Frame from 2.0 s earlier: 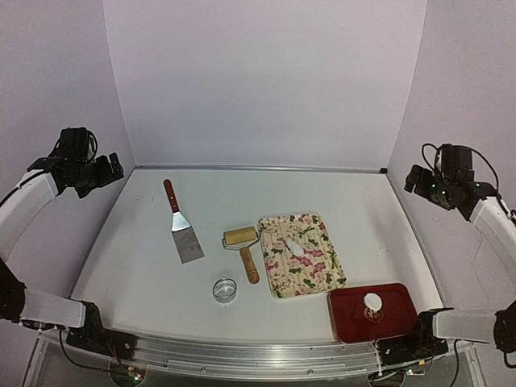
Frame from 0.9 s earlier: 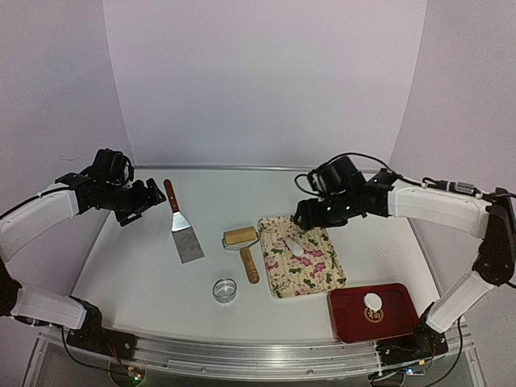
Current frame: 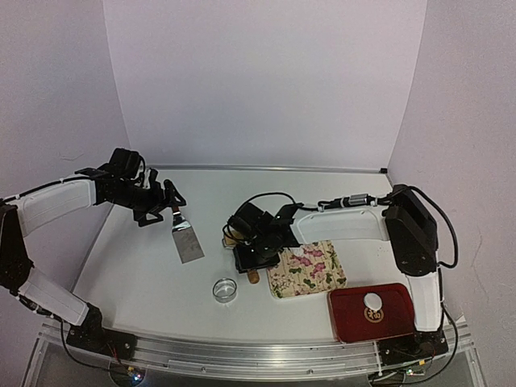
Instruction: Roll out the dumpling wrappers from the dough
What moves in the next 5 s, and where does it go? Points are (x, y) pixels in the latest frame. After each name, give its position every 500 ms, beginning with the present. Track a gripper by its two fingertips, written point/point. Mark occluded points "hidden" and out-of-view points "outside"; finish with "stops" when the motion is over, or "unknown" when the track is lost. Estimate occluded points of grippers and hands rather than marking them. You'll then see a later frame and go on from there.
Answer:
wooden dough roller: (244, 250) (241, 251) (235, 236) (220, 199) (221, 205) (221, 208) (220, 202) (221, 172) (221, 157) (224, 160) (235, 165)
left gripper: (185, 203)/(163, 219) (187, 203)/(164, 219) (192, 189)/(171, 203) (203, 182)/(188, 198) (221, 193)/(210, 209) (230, 197)/(222, 212) (227, 188)/(222, 202) (222, 157)/(220, 172) (221, 141)/(220, 157) (222, 145)/(221, 161) (225, 150)/(221, 167)
right gripper: (256, 268)/(239, 271) (251, 274)/(240, 277) (248, 261)/(239, 263) (246, 232)/(237, 231) (248, 236)/(239, 235) (253, 232)/(242, 227) (260, 218)/(244, 205) (253, 208)/(238, 192) (250, 200)/(236, 182) (248, 188)/(238, 173) (253, 178)/(248, 169)

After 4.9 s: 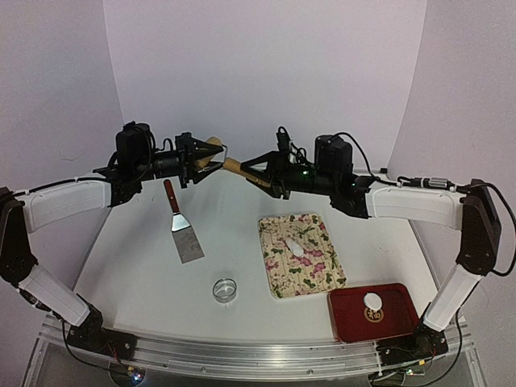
wooden dough roller: (227, 162) (256, 175) (303, 189) (330, 193) (331, 191) (323, 200) (309, 214) (306, 217) (304, 220) stops
floral tray: (301, 255) (301, 255) (301, 255) (301, 255) (308, 250) (305, 249) (285, 259) (280, 263) (275, 266) stops
white dough piece: (294, 248) (294, 248) (294, 248) (294, 248) (301, 244) (299, 235) (279, 227) (271, 232) (263, 237) stops
left gripper: (224, 148)/(223, 164) (227, 155)/(215, 175) (242, 196)/(230, 205) (261, 222)/(252, 222) (269, 224)/(262, 226) (256, 236)/(251, 239) (239, 246)/(232, 249) (253, 236)/(239, 238) (266, 229)/(246, 230) (268, 236)/(249, 240) (268, 239)/(251, 244)
right gripper: (246, 177)/(240, 166) (272, 181)/(268, 175) (313, 191)/(310, 186) (339, 193)/(336, 189) (341, 191)/(338, 187) (334, 199)/(330, 195) (323, 212)/(318, 207) (320, 215)/(314, 210) (317, 217)/(312, 212) (320, 219)/(314, 214) (321, 219)/(315, 215)

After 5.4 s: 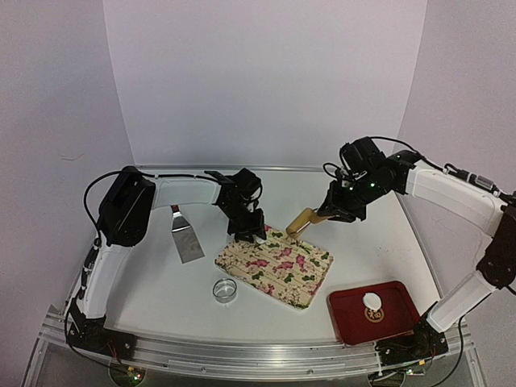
wooden dough roller: (309, 220) (312, 221) (315, 223) (317, 225) (303, 240) (290, 256) (288, 259) (285, 259) stops
white dough piece: (258, 238) (263, 245) (269, 254) (274, 262) (275, 271) stops
left gripper: (265, 239)/(253, 242) (267, 247)/(258, 249) (270, 256)/(263, 258) (271, 265)/(266, 266) (265, 254)/(253, 254) (251, 246)/(231, 247) (236, 254)/(216, 256) (232, 257)/(215, 259) (227, 260)/(217, 260) (223, 262)/(217, 263) (221, 263)/(217, 264)
right gripper: (322, 218)/(317, 213) (325, 220)/(321, 215) (330, 222)/(325, 217) (333, 224)/(328, 219) (320, 236)/(315, 233) (306, 248)/(301, 246) (302, 250)/(298, 248) (299, 249)/(294, 247) (296, 249)/(292, 246) stops

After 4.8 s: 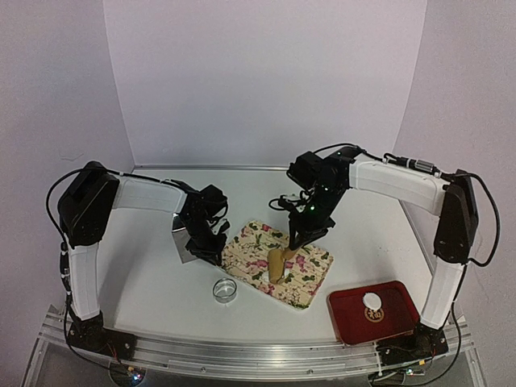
wooden dough roller: (282, 260) (281, 260) (277, 260) (273, 260) (270, 261) (268, 261) (268, 261) (267, 260) (266, 257) (265, 255) (268, 250)
floral tray: (275, 266) (275, 266) (274, 266) (274, 266) (273, 266) (273, 266) (272, 266) (270, 265) (267, 262) (264, 259) (261, 257)
white dough piece: (276, 275) (275, 275) (273, 274) (270, 274) (268, 273) (267, 273) (265, 273) (264, 271) (262, 268) (260, 265) (259, 263)
left gripper: (221, 264)/(217, 264) (220, 263)/(216, 264) (219, 262)/(216, 263) (218, 261)/(215, 262) (218, 260)/(214, 261) (217, 260)/(214, 261) (217, 259)/(213, 260) (215, 257)/(212, 258) (213, 253)/(209, 254) (210, 249)/(207, 250) (208, 247)/(205, 248)
right gripper: (293, 250)/(289, 248) (292, 251)/(287, 248) (288, 251)/(283, 248) (284, 251)/(279, 249) (280, 252)/(275, 249) (279, 252)/(275, 249) (282, 253)/(277, 250) (283, 252)/(278, 250) (282, 250)/(277, 247) (281, 248)/(276, 245) (284, 243)/(279, 240)

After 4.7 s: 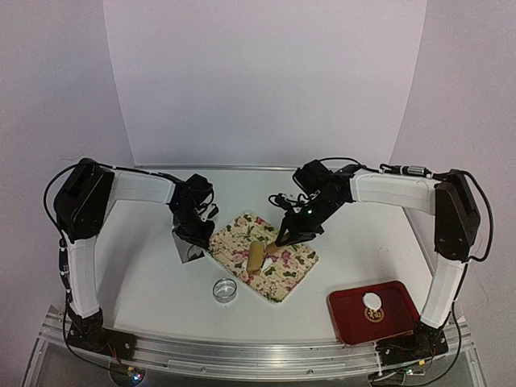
wooden dough roller: (264, 253) (271, 248) (279, 247) (281, 246) (278, 247) (275, 249) (270, 250) (257, 249) (260, 250) stops
right gripper: (281, 247)/(276, 244) (287, 240)/(281, 237) (293, 238)/(287, 235) (294, 238)/(289, 235) (291, 239)/(286, 236) (288, 241)/(284, 238) (283, 242)/(278, 239) (272, 244)/(266, 240) (277, 246)/(271, 243) (283, 247)/(278, 244) (281, 246)/(275, 243)

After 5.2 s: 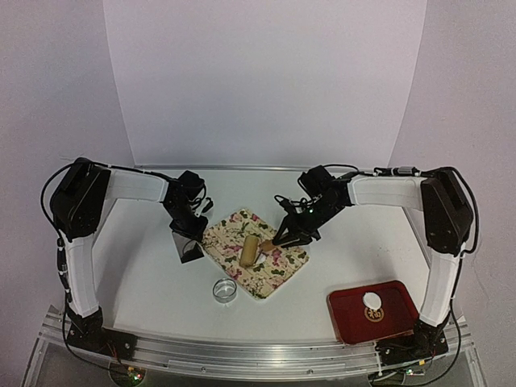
wooden dough roller: (260, 248) (252, 246) (248, 245) (262, 248) (270, 249) (275, 250) (277, 249) (270, 248) (264, 246) (266, 244) (272, 243)
left gripper: (202, 240)/(199, 241) (202, 240)/(198, 241) (202, 240)/(198, 241) (202, 241)/(198, 242) (201, 243)/(197, 243) (197, 248)/(194, 249) (194, 252)/(191, 253) stops
right gripper: (279, 246)/(272, 242) (272, 245)/(265, 241) (268, 244)/(261, 240) (282, 248)/(276, 243) (289, 249)/(283, 245) (292, 248)/(284, 244) (292, 246)/(284, 242) (288, 245)/(280, 240) (284, 244)/(275, 238) (286, 244)/(279, 237) (292, 244)/(285, 237)

